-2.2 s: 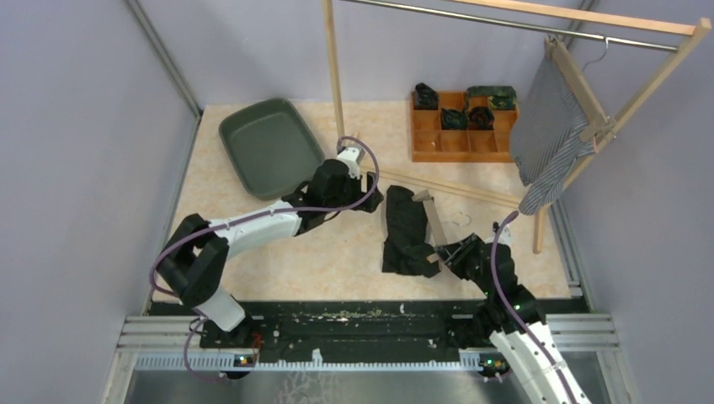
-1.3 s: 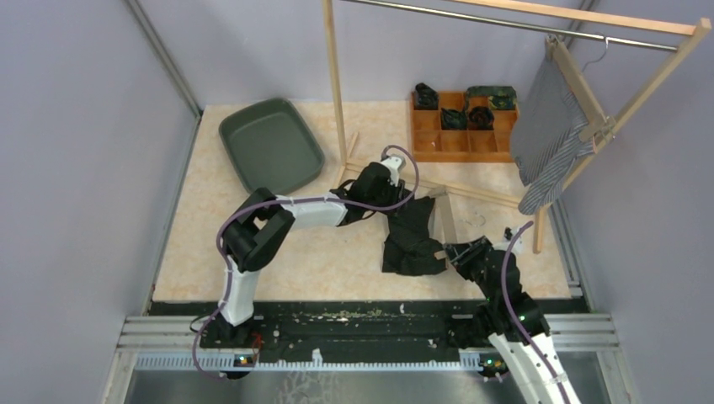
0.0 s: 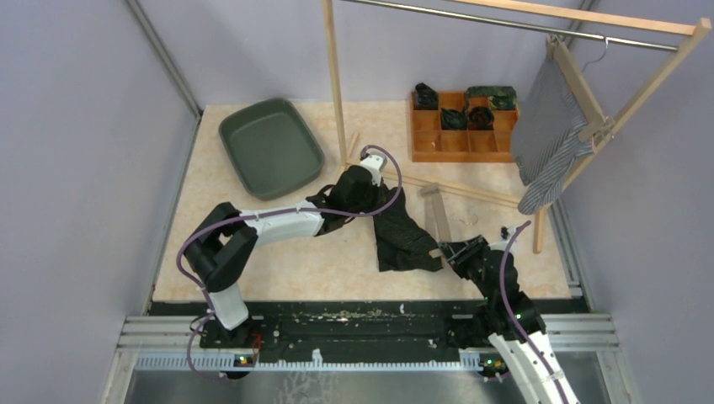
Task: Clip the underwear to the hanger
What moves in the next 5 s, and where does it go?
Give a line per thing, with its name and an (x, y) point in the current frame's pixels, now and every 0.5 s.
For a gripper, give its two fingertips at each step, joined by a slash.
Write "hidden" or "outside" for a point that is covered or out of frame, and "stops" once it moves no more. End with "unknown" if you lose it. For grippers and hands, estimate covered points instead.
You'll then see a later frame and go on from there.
wooden clip hanger: (442, 224) (441, 224) (440, 223) (438, 222) (435, 219) (431, 213) (435, 208) (434, 212) (430, 210) (423, 198) (420, 190)
robot's left gripper: (384, 199)/(384, 199) (382, 196)/(382, 196) (381, 191)/(381, 191) (381, 191)/(381, 191) (378, 190)/(378, 190) (370, 184)/(370, 184) (368, 192)/(368, 192) stops
robot's right gripper: (441, 244)/(444, 248) (440, 244)/(444, 248) (440, 241)/(443, 245) (440, 239)/(444, 243) (437, 235)/(441, 239) (434, 228)/(438, 232) (439, 227)/(443, 230) (439, 232)/(443, 235) (435, 230)/(440, 234) (427, 215)/(431, 219) (422, 208)/(427, 211)

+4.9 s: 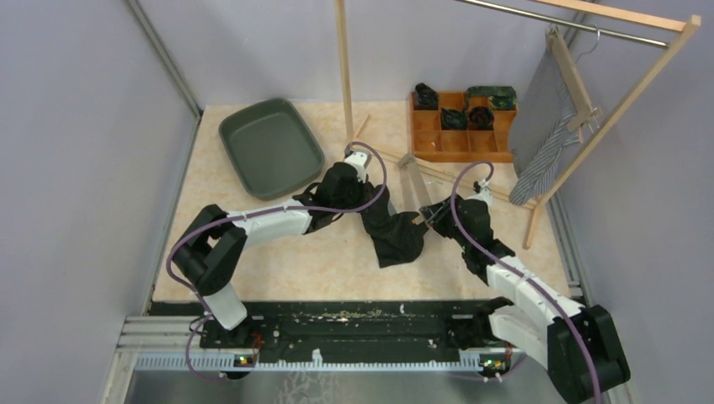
robot's left gripper: (369, 196)/(370, 196) (369, 196)/(370, 196) (369, 195)/(369, 195) (363, 195)/(365, 195) (349, 201)/(367, 205) (357, 178)/(377, 182) (359, 182)/(378, 187) (362, 179)/(380, 184) (372, 182)/(375, 183) (363, 160)/(382, 165) (383, 168)/(399, 171)
robot's right gripper: (423, 209)/(428, 212) (419, 205)/(423, 209) (418, 205)/(422, 209) (417, 205)/(421, 208) (414, 214)/(419, 217) (415, 221)/(420, 224) (412, 224)/(429, 234) (425, 217)/(442, 229) (424, 208)/(442, 219) (417, 185)/(435, 194) (413, 175)/(430, 184)

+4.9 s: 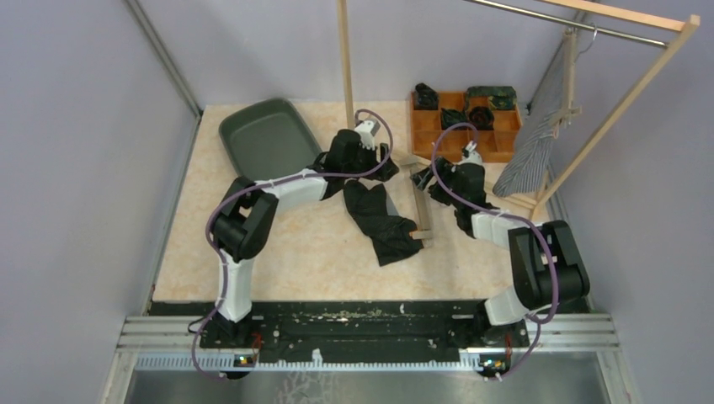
wooden clip hanger: (419, 201) (419, 201) (419, 201) (419, 201) (421, 200) (425, 196) (416, 206) (415, 213) stops
striped underwear on wooden hanger: (539, 113) (538, 113) (540, 113) (544, 113) (549, 114) stops
robot's left gripper: (380, 165)/(397, 169) (386, 172)/(401, 175) (401, 198)/(417, 200) (410, 202)/(425, 203) (418, 202)/(430, 203) (427, 203)/(427, 203) (419, 215)/(419, 215) (418, 225)/(418, 225) stops
robot's right gripper: (412, 176)/(429, 185) (416, 173)/(431, 182) (423, 172)/(440, 182) (435, 165)/(451, 176) (436, 166)/(452, 177) (434, 169)/(450, 180) (429, 166)/(443, 175) (426, 161)/(439, 168) (424, 166)/(437, 173) (424, 169)/(434, 175) (428, 170)/(428, 171)

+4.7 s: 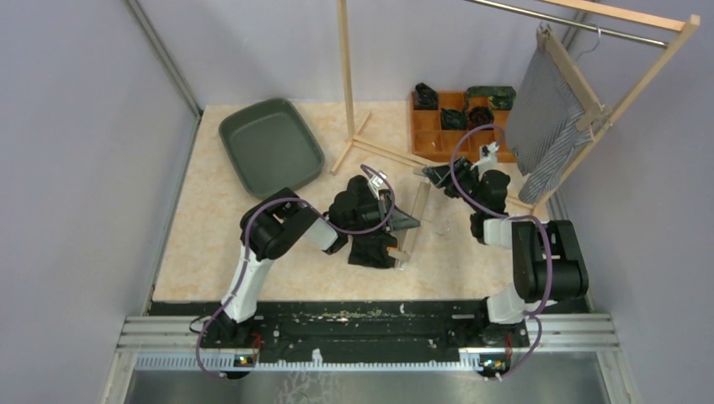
wooden clip hanger: (416, 214) (416, 214) (416, 219) (416, 223) (416, 227) (416, 230) stops
robot's left gripper: (420, 224)/(420, 224) (419, 223)/(419, 223) (388, 193)/(392, 192) (380, 166)/(391, 167) (370, 189)/(383, 194) (381, 197)/(382, 198) (383, 187)/(383, 187) (386, 177)/(386, 177) (380, 172)/(391, 177) (384, 186)/(395, 192) (390, 189)/(393, 191)
robot's right gripper: (425, 169)/(433, 173) (427, 169)/(428, 170) (429, 176)/(431, 176) (429, 179)/(430, 180) (429, 182)/(430, 183) (429, 184)/(430, 185) (427, 186)/(428, 187) stops

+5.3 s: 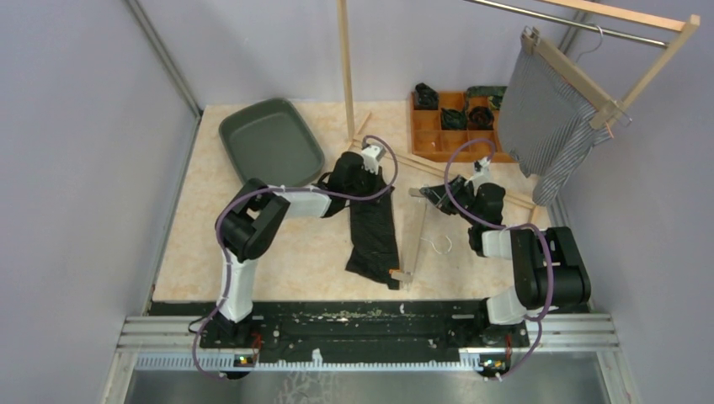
black underwear: (373, 235) (376, 231) (377, 230) (376, 229) (375, 229) (375, 230) (375, 231) (375, 229) (375, 221) (375, 212) (375, 211)
wooden clip hanger: (414, 234) (414, 235) (413, 235) (411, 234) (409, 233) (408, 234) (406, 236) (404, 235) (404, 223) (403, 211) (403, 211)
robot's left gripper: (389, 189)/(389, 189) (396, 176)/(396, 176) (399, 175)/(399, 175) (399, 175)/(399, 175) (395, 172)/(395, 172) (396, 172)/(396, 172) (397, 174)/(397, 174) (400, 173)/(400, 173) (395, 165)/(395, 165) (395, 151)/(395, 151) (396, 154)/(396, 154)
robot's right gripper: (423, 190)/(424, 191) (421, 190)/(423, 191) (418, 188)/(419, 188) (414, 187)/(416, 187) (414, 187)/(416, 187) (414, 187)/(415, 187) (408, 189)/(409, 190) (405, 188)/(408, 189) (408, 186)/(424, 186) (410, 221)/(425, 221) (404, 232)/(415, 233)

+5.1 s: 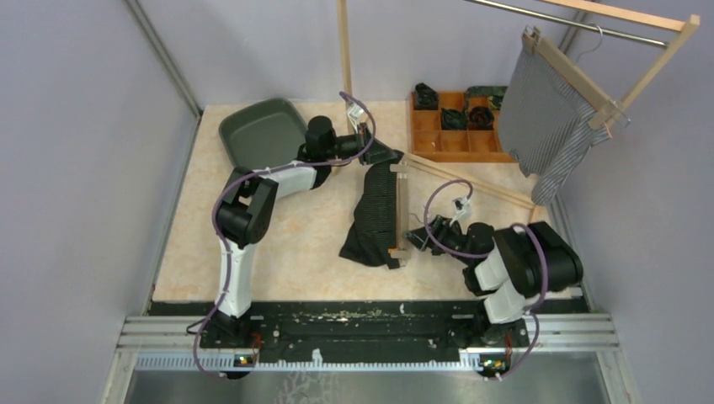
black underwear: (375, 211) (375, 211) (374, 210) (372, 217) (386, 202) (406, 182) (406, 107) (410, 51) (436, 28) (430, 33) (431, 33)
wooden clip hanger: (403, 211) (403, 211) (402, 210) (394, 209) (411, 187) (428, 158) (430, 88) (437, 35) (455, 17) stops
robot's left gripper: (396, 154)/(396, 154) (396, 153)/(396, 153) (392, 150)/(392, 150) (365, 161)/(365, 161) (359, 151)/(367, 152) (341, 120)/(358, 121) (341, 158)/(362, 162) (332, 172)/(354, 176) (330, 177)/(352, 180) stops
robot's right gripper: (403, 233)/(413, 234) (393, 234)/(401, 235) (395, 233)/(398, 233) (400, 227)/(401, 227) (414, 208)/(414, 207) (432, 184)/(433, 184) (434, 113)/(435, 112) (439, 53)/(441, 53) (453, 41)/(454, 41) (450, 33)/(452, 33) (446, 42)/(455, 42)

